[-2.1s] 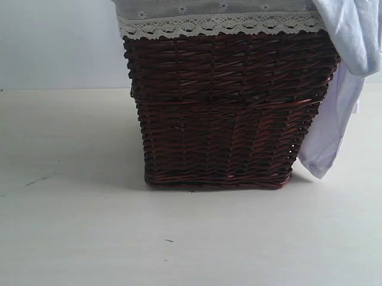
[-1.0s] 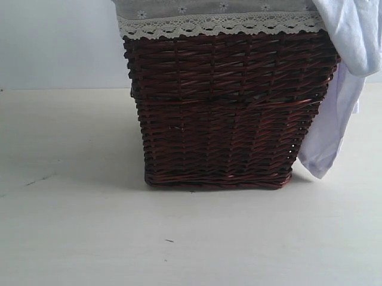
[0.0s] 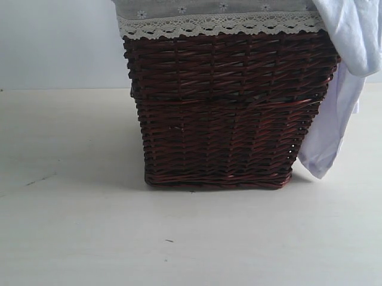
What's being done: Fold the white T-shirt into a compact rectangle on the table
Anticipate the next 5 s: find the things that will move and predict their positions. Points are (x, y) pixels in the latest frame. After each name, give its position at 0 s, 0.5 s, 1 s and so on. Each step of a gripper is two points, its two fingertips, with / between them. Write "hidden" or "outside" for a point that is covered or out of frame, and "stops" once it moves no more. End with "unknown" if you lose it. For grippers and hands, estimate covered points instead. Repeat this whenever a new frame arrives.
white T-shirt with red lettering: (345, 66) (345, 66) (345, 66) (345, 66) (345, 66) (344, 64) (343, 63) (339, 60) (321, 50) (313, 43) (316, 39)
dark wicker basket with lace liner: (226, 88) (226, 88) (226, 88) (226, 88) (226, 88) (224, 87) (222, 87) (217, 85) (202, 80) (192, 78) (185, 80)
robot's left gripper: outside outside outside outside outside outside outside outside/(13, 160) outside/(13, 158) stops
robot's right gripper: outside outside outside outside (380, 130)/(380, 130) (335, 170)/(347, 165) (318, 185)/(348, 177) (306, 171)/(334, 167) (299, 153)/(317, 148) (303, 119)/(304, 118) outside

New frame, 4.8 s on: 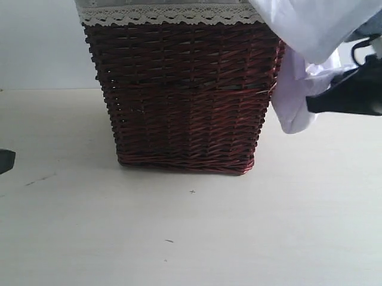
white T-shirt with red lettering: (313, 41) (321, 36) (362, 18) hidden hidden hidden (377, 3) hidden (269, 86) (238, 98) (246, 135)
dark wicker basket with lace liner: (186, 79) (184, 80) (193, 85) (230, 99) (234, 100) (237, 93) (238, 82) (238, 71) stops
robot's left gripper: outside/(13, 157) outside/(14, 157) outside/(28, 141) (27, 99)/(54, 122) (174, 175)/(181, 188) (306, 181)/(321, 199) (307, 92)/(325, 101) (244, 60)/(255, 72) (150, 18)/(156, 28) (124, 54)/(134, 71) (145, 117)/(153, 138)
robot's right gripper: (338, 78)/(339, 77) outside outside outside outside outside outside outside outside outside outside

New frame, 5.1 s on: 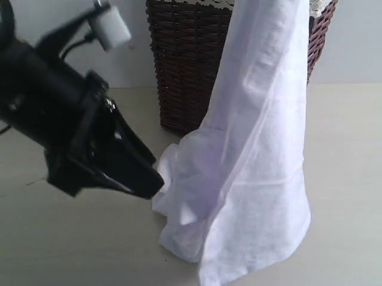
white T-shirt with red lettering: (251, 143) (263, 143) (260, 143) (252, 133) (244, 123) (236, 113) (171, 99) (164, 105) (179, 107) (194, 98) (191, 95)
robot's left gripper: (153, 167)/(162, 193) (194, 198)/(213, 230) (179, 168)/(179, 169) (214, 148)/(226, 188) (233, 172)/(234, 173) (123, 73)/(124, 74) outside outside outside outside outside

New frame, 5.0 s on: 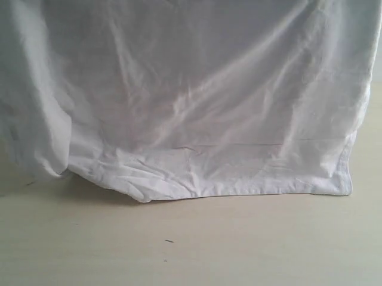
white T-shirt with red lettering: (191, 95) (194, 147) (198, 206) (194, 241) (194, 241) (194, 241) (194, 241) (194, 241) (194, 241) (194, 241) (196, 239)
robot's left gripper: outside outside outside outside (25, 162)/(41, 168) (78, 190)/(91, 195) (85, 186)/(97, 190) (88, 167)/(101, 172) (91, 175)/(103, 180) (115, 169)/(126, 172) (108, 149)/(120, 151)
robot's right gripper: outside outside (360, 74)/(360, 74) (322, 143)/(336, 141) (313, 152)/(313, 152) (274, 146)/(274, 146) outside (336, 159)/(336, 159) (305, 227)/(305, 227) (308, 225)/(308, 225) (328, 183)/(328, 183)

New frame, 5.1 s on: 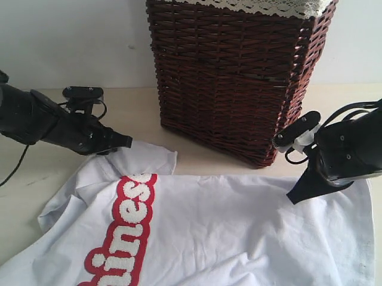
white T-shirt with red lettering: (197, 238) (197, 236) (197, 231) (197, 230) (196, 228) (196, 226) (196, 226) (196, 226) (196, 223) stops
dark wicker basket with lace liner: (238, 71) (238, 71) (238, 71) (232, 71) (227, 71) (222, 70) (224, 70) (226, 70) (251, 68) (253, 67) (254, 67)
robot's left gripper: (105, 145)/(117, 147) (129, 148)/(130, 148) (131, 149)/(138, 149) (90, 136)/(102, 133) (97, 142)/(106, 139) (80, 155)/(88, 160) (33, 219)/(34, 236) (54, 204)/(56, 223) (47, 204)/(49, 233) (56, 205)/(42, 244) (64, 201)/(45, 253)
robot's right gripper: (327, 175)/(328, 175) (332, 158)/(332, 158) (321, 183)/(321, 183) (335, 217)/(336, 217) (341, 171)/(341, 171) (300, 142)/(300, 142) (283, 189)/(283, 189) (199, 147)/(199, 147) (269, 109)/(269, 108) (339, 198)/(339, 190) (352, 231)/(347, 186)

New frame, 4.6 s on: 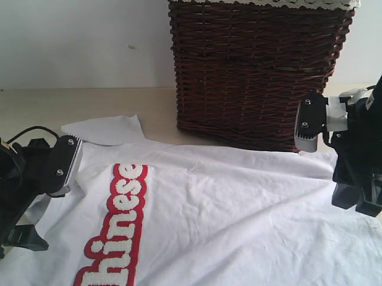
white T-shirt with red lettering: (196, 223) (196, 223) (196, 223) (196, 223) (195, 222) (195, 222) (195, 222) (195, 222) (195, 220) (183, 210) (164, 194)
robot's left gripper: (61, 195)/(44, 245) (64, 202)/(46, 254) (67, 213)/(49, 263) (69, 227)/(58, 259) (68, 235)/(66, 241) (68, 235)/(66, 241) (68, 235)/(66, 241) (69, 235)/(67, 241) (69, 235)/(67, 241) (62, 224)/(60, 230) (32, 170)/(31, 177)
robot's right gripper: (337, 206)/(338, 181) (356, 240)/(346, 192) (338, 246)/(325, 200) (335, 253)/(323, 212) (328, 238)/(328, 235) (325, 215)/(325, 212) (342, 248)/(335, 186) (341, 263)/(327, 204) (336, 236)/(335, 232) (349, 209)/(348, 204) (365, 166)/(365, 161)

